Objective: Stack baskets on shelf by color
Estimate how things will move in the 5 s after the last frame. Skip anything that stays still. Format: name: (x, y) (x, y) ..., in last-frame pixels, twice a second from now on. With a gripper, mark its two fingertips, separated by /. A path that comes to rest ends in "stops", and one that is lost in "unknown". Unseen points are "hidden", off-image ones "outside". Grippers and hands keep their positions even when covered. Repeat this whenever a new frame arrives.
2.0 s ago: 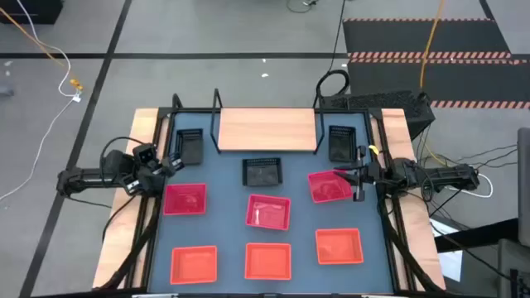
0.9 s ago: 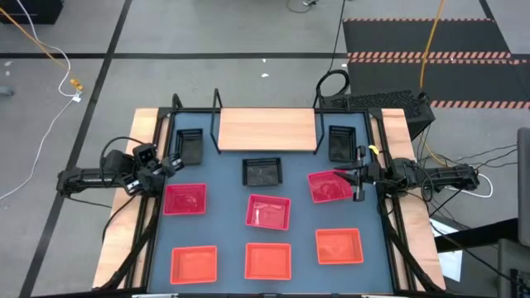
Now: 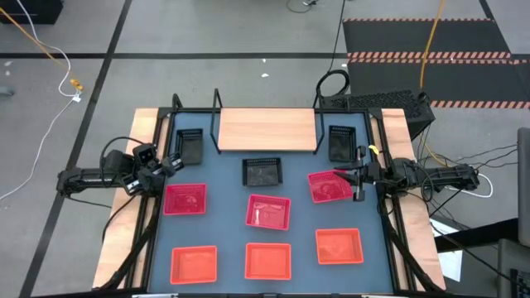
robot's left gripper: (173, 174)/(163, 179) (174, 174)/(163, 179) (173, 174)/(163, 179) (175, 174)/(165, 180) (175, 174)/(165, 180) (175, 174)/(165, 180) (174, 161)/(167, 169) (187, 185)/(183, 195) (174, 204)/(167, 212) (186, 184)/(180, 193) (195, 138)/(197, 145)
robot's right gripper: (333, 173)/(334, 170) (342, 167)/(342, 164) (356, 137)/(357, 135) (350, 137)/(352, 135) (354, 137)/(356, 135) (350, 139)/(351, 136) (346, 137)/(347, 135) (346, 135)/(347, 132) stops

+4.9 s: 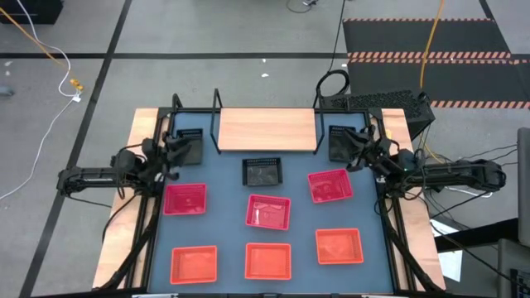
robot's left gripper: (192, 137)/(193, 144) (201, 145)/(203, 150) (206, 153)/(207, 159) (199, 152)/(203, 158) (199, 154)/(203, 160) (201, 156)/(204, 163) (203, 152)/(207, 159) (203, 154)/(207, 164) (200, 147)/(205, 160) (184, 153)/(191, 165) (190, 154)/(200, 164)
robot's right gripper: (345, 130)/(345, 128) (331, 148)/(331, 145) (337, 150)/(337, 147) (337, 150)/(337, 145) (327, 160)/(327, 153) stops

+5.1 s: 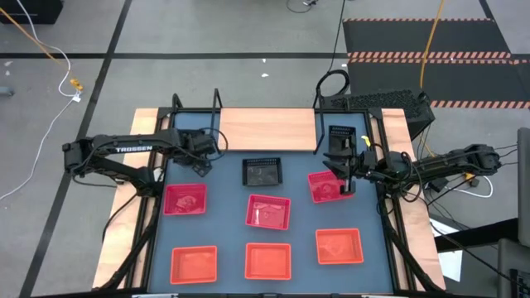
black plastic basket: (184, 147) (182, 151) (179, 155) (180, 144) (186, 111) (218, 91) (241, 113) (237, 122) (235, 126) stops
robot's left gripper: (191, 154)/(201, 163) (185, 160)/(195, 169) (189, 165)/(195, 171) (192, 167)/(193, 168) (191, 135)/(192, 136) (237, 110)/(239, 111) (252, 132)/(253, 133) (248, 137)/(249, 138) (244, 140)/(246, 142) (245, 137)/(250, 142) (237, 142)/(241, 148)
robot's right gripper: (325, 160)/(325, 153) (325, 160)/(325, 153) (326, 160)/(326, 153) (326, 160)/(326, 153) (326, 160)/(326, 153) (330, 157)/(330, 151) (328, 158)/(327, 152) (328, 158)/(328, 152) (333, 155)/(332, 149) (337, 154)/(336, 148) (338, 152)/(337, 146)

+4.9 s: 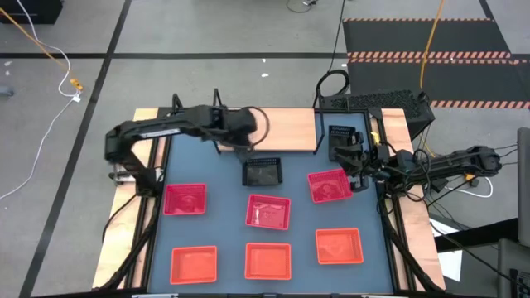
pink plastic basket: (185, 199) (185, 199) (184, 198) (184, 196) (188, 197) (206, 170) (238, 119) (272, 116) (267, 127) stops
robot's left gripper: (242, 135)/(246, 142) (219, 180)/(223, 184) (198, 187)/(206, 192) (201, 193)/(210, 198) (207, 201)/(208, 202) (212, 183)/(213, 184) (241, 140)/(241, 140) (276, 136)/(276, 137) (273, 139)/(273, 140) stops
robot's right gripper: (337, 154)/(337, 147) (341, 149)/(341, 143) (349, 149)/(348, 143) (350, 149)/(349, 142) (351, 148)/(350, 142) (350, 148)/(350, 142) (350, 143)/(350, 137) (354, 142)/(355, 135) stops

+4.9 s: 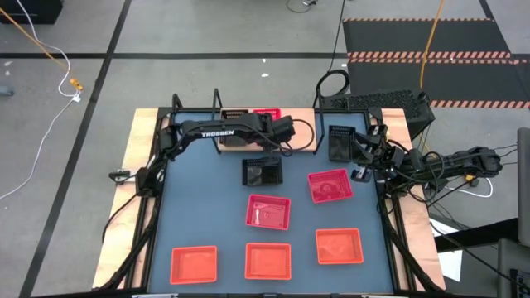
orange plastic tray: (194, 264) (194, 264) (194, 264) (194, 264) (195, 264) (197, 265) (205, 246) (241, 180) (285, 116) (294, 108) (297, 121)
robot's left gripper: (273, 140)/(273, 143) (268, 135)/(269, 143) (234, 185)/(238, 192) (221, 243)/(226, 246) (215, 255)/(221, 258) (214, 263)/(218, 264) (214, 258)/(215, 258) (248, 194)/(248, 194) (291, 125)/(292, 125) (298, 124)/(298, 124) (302, 136)/(302, 137)
robot's right gripper: (353, 139)/(355, 132) (353, 139)/(355, 133) (353, 139)/(354, 133) (372, 155)/(370, 147) (370, 159)/(368, 151) (373, 158)/(372, 150) (375, 157)/(375, 149) (363, 158)/(362, 151) (339, 142)/(341, 137) (359, 133)/(360, 127) (372, 128)/(374, 123)

